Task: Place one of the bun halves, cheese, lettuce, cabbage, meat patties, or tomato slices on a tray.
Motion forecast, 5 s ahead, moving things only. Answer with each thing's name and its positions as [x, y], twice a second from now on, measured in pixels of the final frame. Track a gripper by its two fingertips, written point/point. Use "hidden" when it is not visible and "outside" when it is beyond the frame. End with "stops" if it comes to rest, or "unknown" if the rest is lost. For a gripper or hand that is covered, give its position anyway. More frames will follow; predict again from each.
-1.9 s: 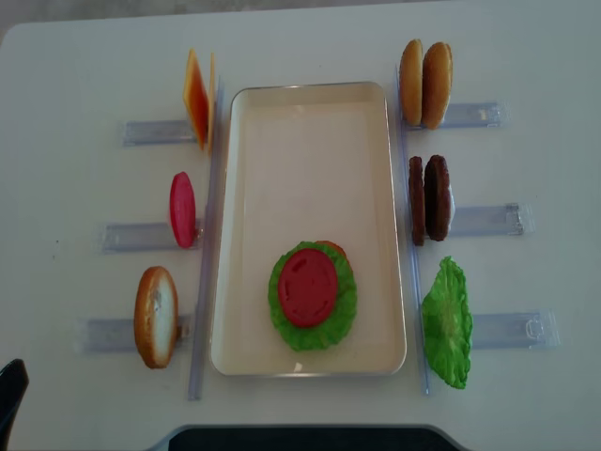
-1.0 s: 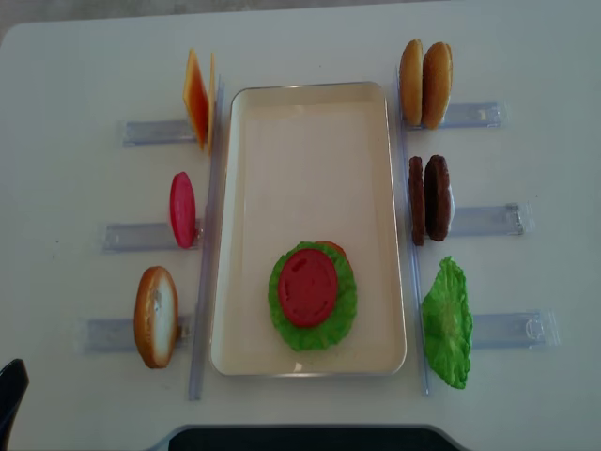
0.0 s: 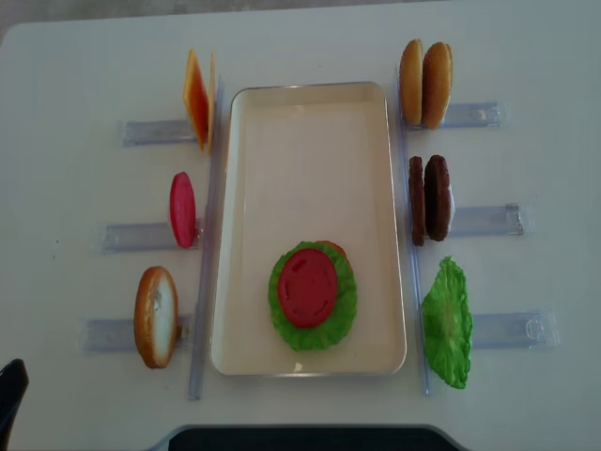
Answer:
right gripper: outside outside outside outside [560, 149]/[599, 143] [519, 152]/[561, 142] [459, 156]/[504, 142] [408, 178]/[456, 163] [379, 195]/[430, 180] [370, 199]/[426, 184] [366, 202]/[425, 188]

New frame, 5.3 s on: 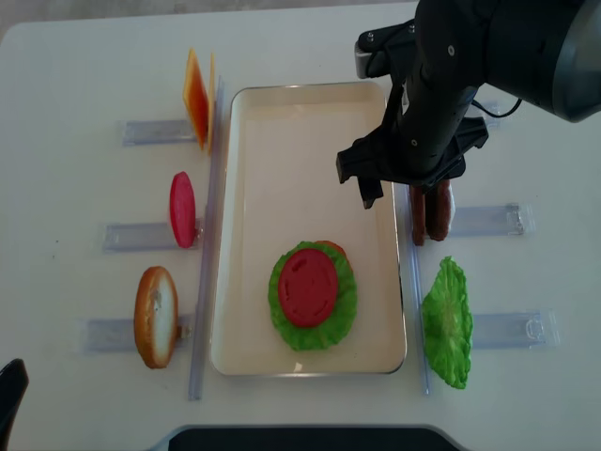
brown meat patty: [416, 200] [416, 200] [416, 200] [416, 200] [414, 201] [414, 201] [414, 199] [403, 177] [402, 135] [425, 116] [438, 120]
right gripper: [367, 207]/[425, 192] [371, 210]/[427, 193] [375, 213]/[428, 195] [380, 213]/[428, 196] [389, 208]/[424, 196] [398, 203]/[420, 195] [400, 198]/[418, 191] [392, 173]/[409, 166] [395, 124]/[412, 118] [420, 104]/[438, 99] [435, 109]/[452, 103]

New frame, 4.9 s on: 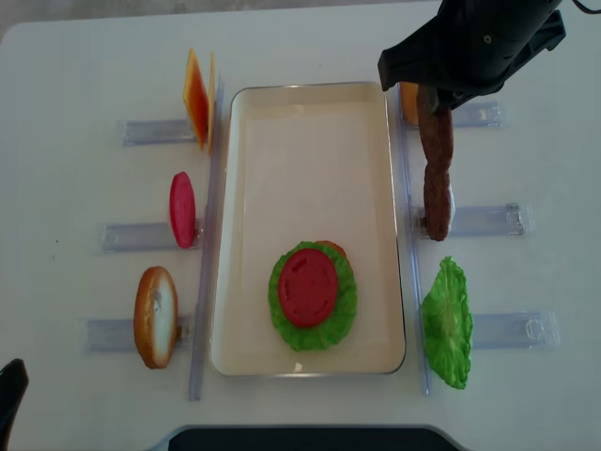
brown meat patty: [435, 122] [447, 113] [481, 128] [524, 197] [509, 243] [392, 213] [330, 223] [302, 275] [301, 267] [289, 274] [294, 277]
right gripper: [432, 112]/[449, 105] [446, 101]/[462, 95] [476, 115]/[494, 111] [505, 176]/[524, 180] [512, 225]/[529, 229] [401, 197]/[416, 200] [336, 206]/[350, 210] [307, 262]/[320, 264] [305, 253]/[318, 256] [294, 259]/[308, 262] [299, 264]/[312, 266]

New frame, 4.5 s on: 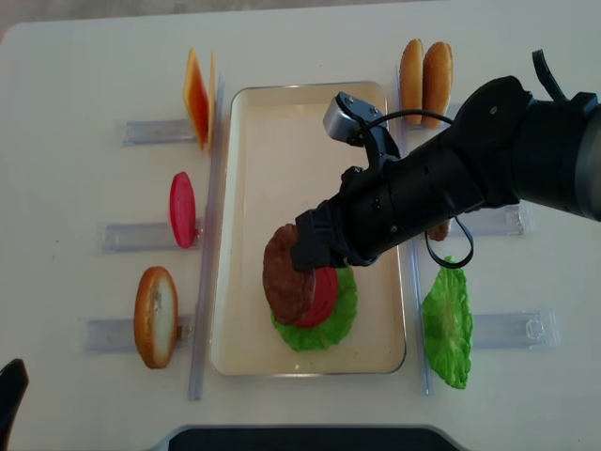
brown meat patty: [288, 274] [295, 278] [299, 280] [298, 278] [296, 284] [294, 293] [293, 293] [293, 288] [298, 280] [305, 272] [308, 274]
green lettuce leaf: [313, 296] [313, 296] [313, 296] [313, 296] [313, 296] [313, 296] [313, 296] [313, 296] [317, 292] [323, 287] [323, 287]
red tomato slice: [308, 288] [308, 288] [308, 288] [308, 288] [307, 288] [306, 288] [306, 288] [307, 288] [311, 284] [318, 278] [318, 278]
bottom bun half: [318, 279] [318, 279] [318, 279] [318, 279] [318, 279] [318, 279] [318, 279] [318, 279] [323, 276] [330, 272] [330, 272]
right gripper: [294, 259]/[307, 262] [299, 264]/[312, 266] [303, 267]/[316, 269] [302, 265]/[315, 268] [299, 270]/[313, 272] [297, 279]/[311, 281] [297, 278]/[311, 280] [297, 274]/[312, 276] [303, 266]/[317, 268] [309, 259]/[324, 261] [311, 261]/[331, 264]

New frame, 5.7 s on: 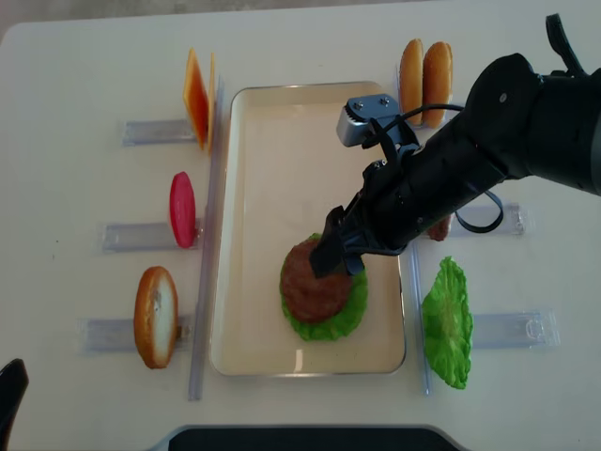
right gripper: [315, 268]/[352, 270] [390, 236]/[425, 246] [488, 190]/[520, 204] [528, 162]/[560, 179] outside outside outside outside outside outside outside

